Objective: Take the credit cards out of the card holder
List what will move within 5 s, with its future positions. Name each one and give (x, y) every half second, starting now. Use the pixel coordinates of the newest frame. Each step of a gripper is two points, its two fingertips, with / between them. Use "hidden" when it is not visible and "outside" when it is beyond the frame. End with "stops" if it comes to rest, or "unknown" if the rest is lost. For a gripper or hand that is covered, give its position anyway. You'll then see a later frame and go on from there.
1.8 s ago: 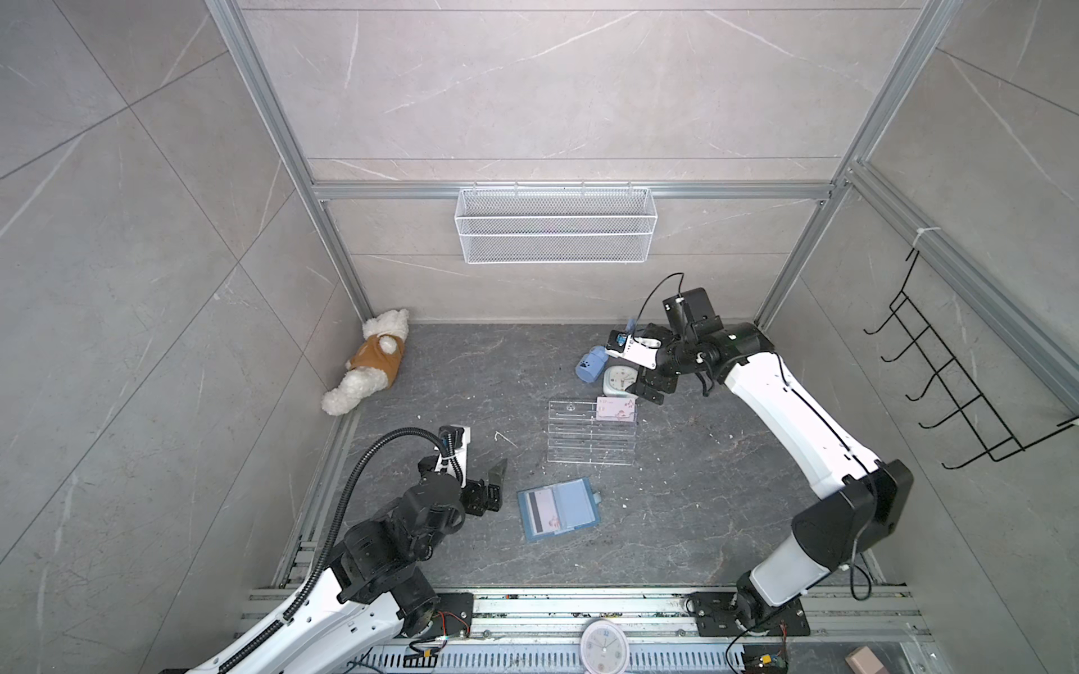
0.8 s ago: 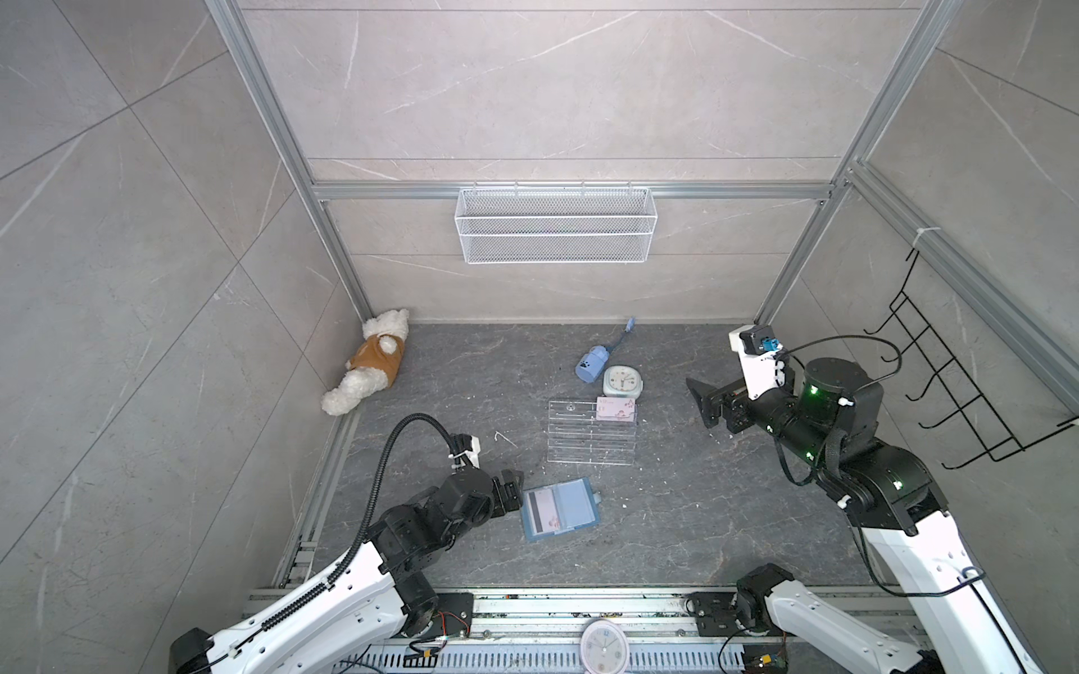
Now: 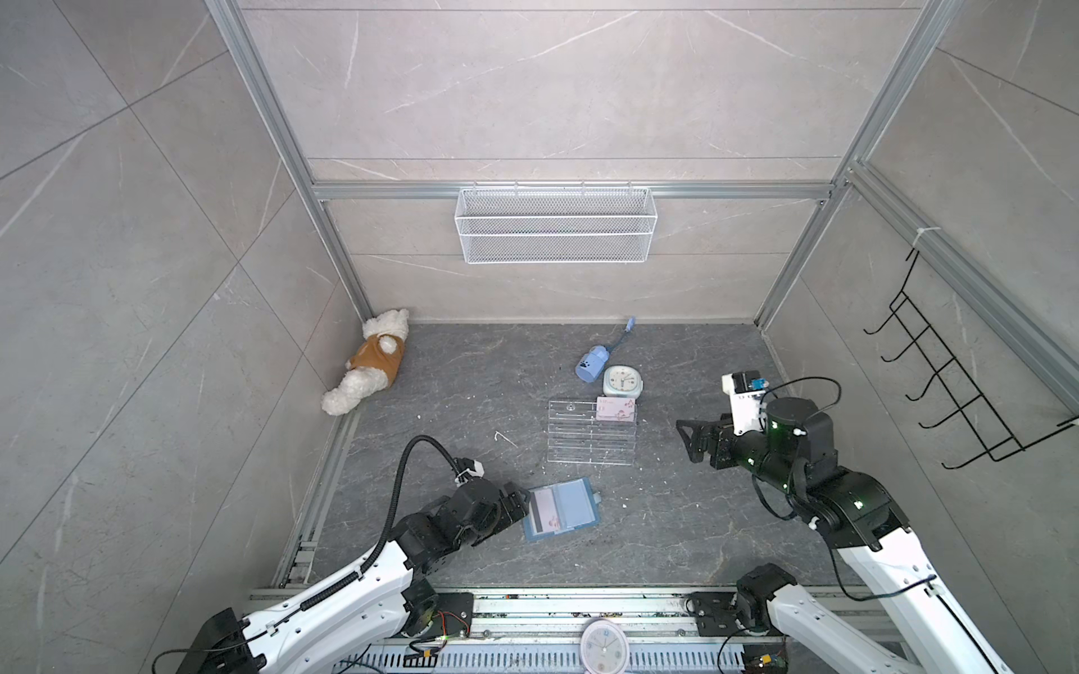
robot's left gripper: (495, 515)/(528, 494) (502, 511)/(531, 486) (511, 517)/(536, 492) (514, 521)/(534, 499) (517, 519)/(534, 499) (518, 518)/(532, 501) (527, 511)/(536, 499) (525, 508)/(534, 497) (515, 522)/(525, 510) (522, 517)/(531, 507) (529, 502)/(533, 497)
robot's right gripper: (679, 423)/(721, 416) (647, 457)/(676, 454) (620, 474)/(638, 476) (583, 497)/(599, 496) (575, 501)/(587, 500) stops

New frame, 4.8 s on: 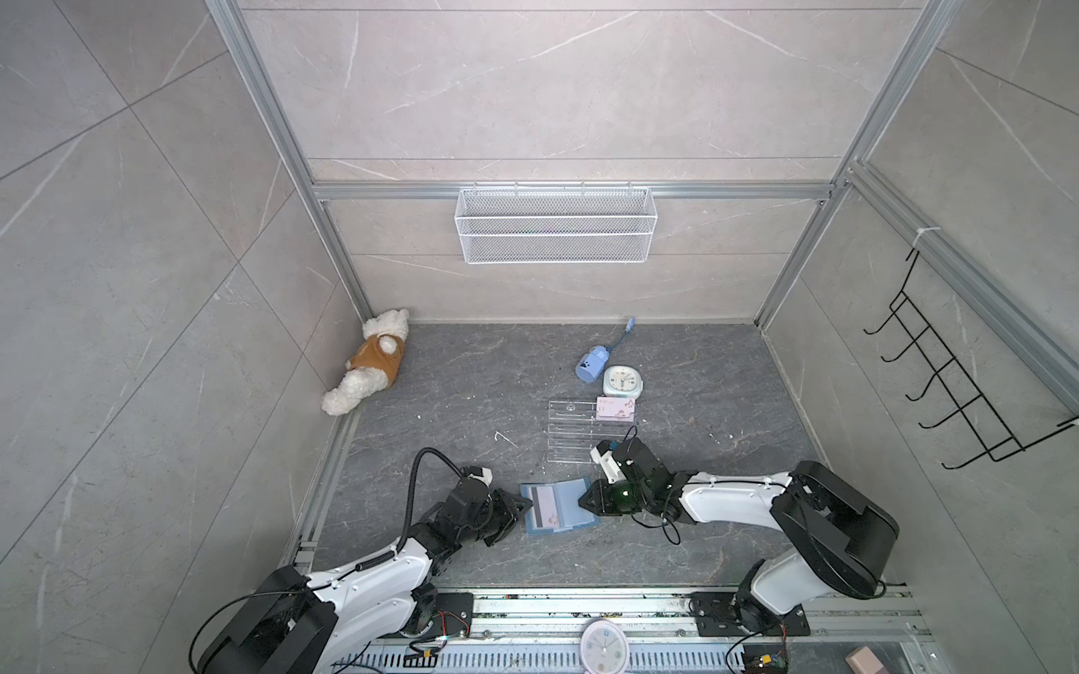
robot's right gripper: (579, 503)/(585, 504) (579, 504)/(585, 504) (579, 504)/(585, 504) (572, 502)/(596, 502) (554, 502)/(588, 497) (544, 515)/(582, 506) (546, 513)/(584, 505) (545, 515)/(584, 507) (545, 515)/(583, 508) (548, 512)/(585, 505) (559, 503)/(597, 497)

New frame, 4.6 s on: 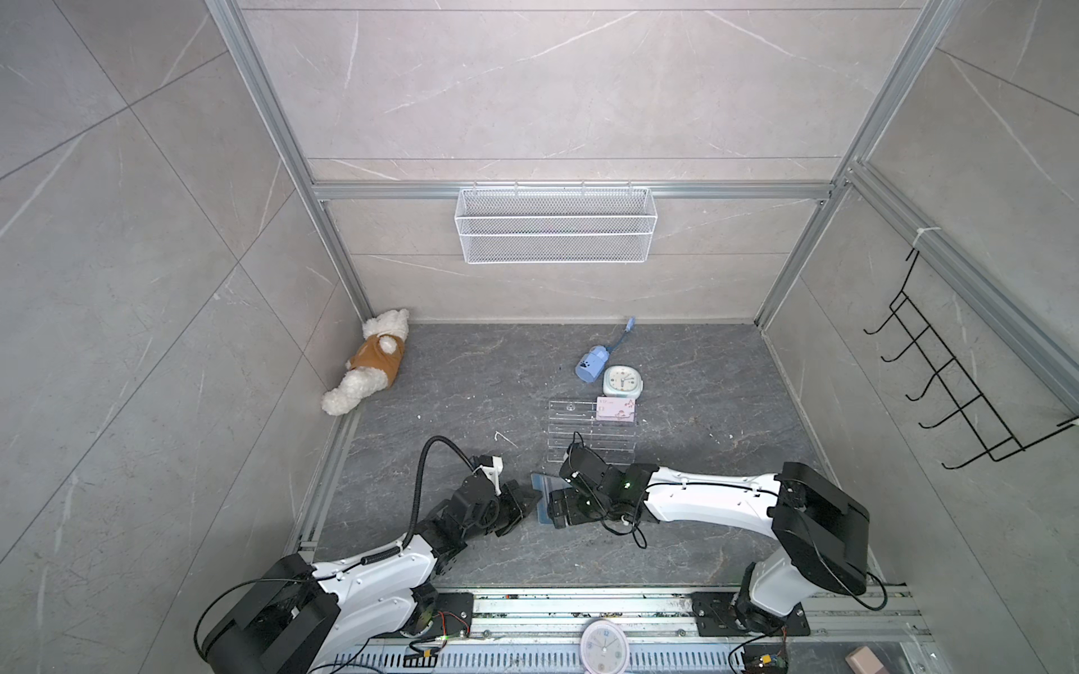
robot's left gripper: (539, 496)/(541, 495) (539, 498)/(540, 497) (541, 498)/(543, 497) (535, 504)/(547, 497) (521, 484)/(546, 470) (557, 491)/(581, 478) (567, 504)/(586, 491) (565, 511)/(579, 500) (564, 510)/(573, 502) stops
robot's right gripper: (550, 511)/(587, 504) (567, 502)/(605, 497) (590, 494)/(630, 490) (596, 491)/(627, 487) (597, 494)/(604, 494) (594, 499)/(597, 500) (593, 504)/(595, 504) stops

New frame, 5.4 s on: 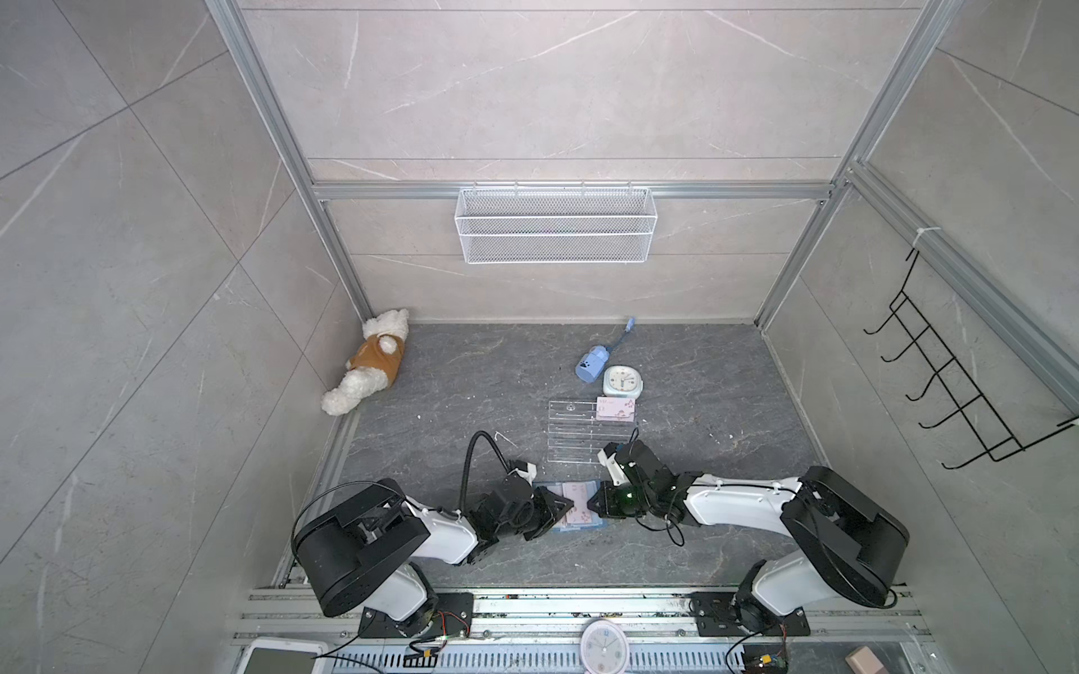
pink credit card: (578, 502) (577, 502) (574, 503) (572, 504) (569, 505) (563, 504) (558, 495) (572, 473) (607, 441) (645, 418) (658, 416)
robot's left gripper: (568, 509)/(573, 505) (570, 508)/(571, 507) (564, 515)/(570, 510) (570, 515)/(571, 514) (566, 515)/(567, 514) (561, 515)/(562, 514) (552, 503)/(553, 503) (563, 482)/(565, 481) (599, 453)/(600, 452) (643, 428)/(643, 428) (651, 427)/(652, 426)
robot's right gripper: (588, 506)/(589, 506) (588, 506)/(589, 506) (588, 507)/(589, 507) (588, 506)/(589, 507) (588, 507)/(589, 507) (588, 506)/(589, 507) (577, 492)/(592, 494) (593, 455)/(623, 461) (637, 419)/(660, 434) (667, 396)/(676, 411) (670, 398)/(673, 409)

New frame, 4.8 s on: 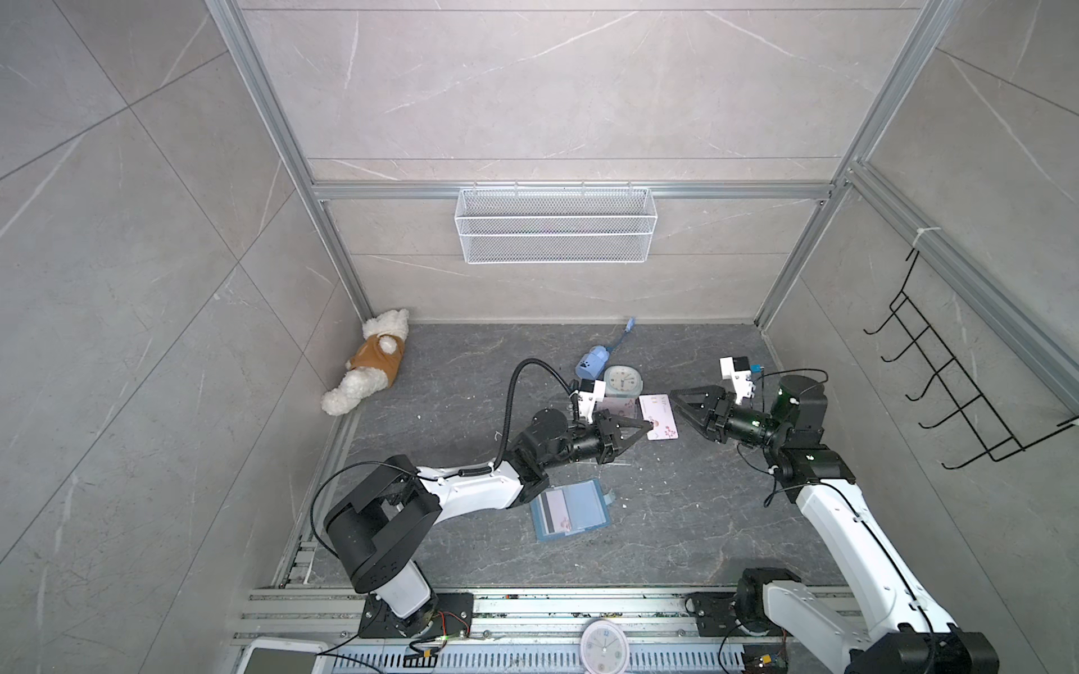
robot's left gripper: (651, 427)/(651, 427) (652, 427)/(653, 426) (654, 429)/(654, 428) (647, 439)/(654, 425) (593, 432)/(620, 423) (530, 411)/(573, 417) (492, 408)/(541, 421) (456, 431)/(506, 442) (448, 445)/(498, 455) (443, 450)/(493, 460) (442, 456)/(491, 466)
robot's right gripper: (671, 394)/(675, 406) (670, 402)/(672, 409) (668, 409)/(669, 412) (668, 415)/(668, 416) (669, 419)/(670, 419) (676, 416)/(676, 417) (678, 408)/(678, 408) (674, 394)/(675, 394) (666, 391)/(666, 390) (653, 398)/(654, 397) (646, 401)/(646, 400)

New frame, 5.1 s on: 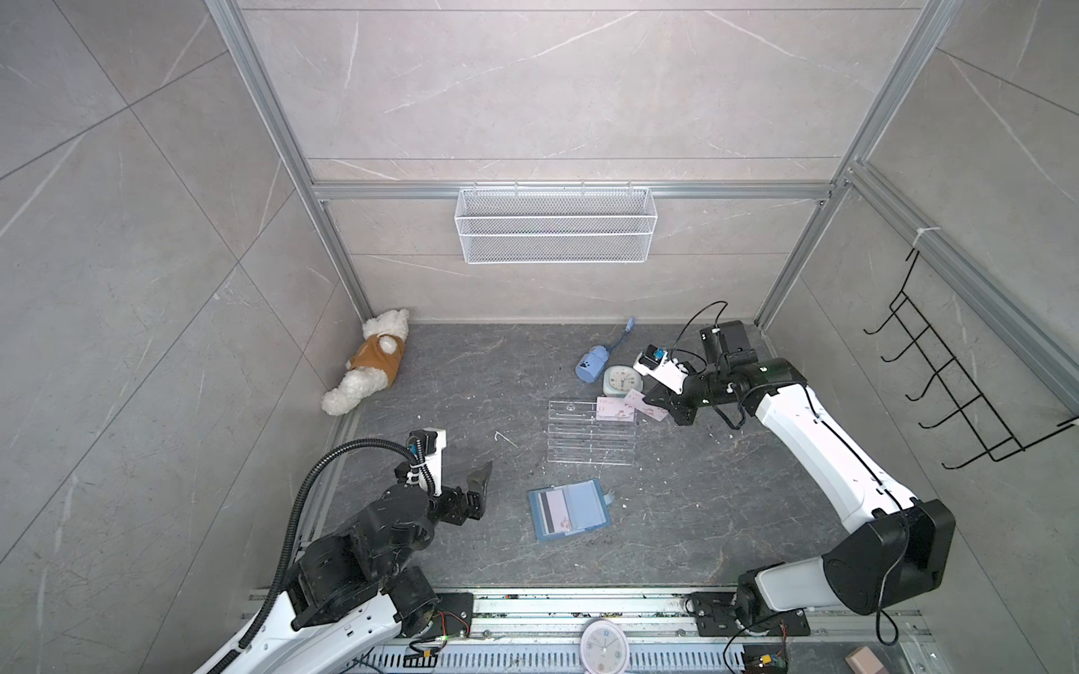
pink credit card: (646, 404) (645, 403) (642, 401) (633, 403) (624, 402) (619, 401) stops
robot's right gripper: (645, 401)/(646, 399) (644, 401)/(644, 400) (640, 399)/(640, 398) (631, 398)/(631, 396) (623, 398)/(623, 397) (618, 395)/(618, 394) (617, 399)/(617, 398) stops

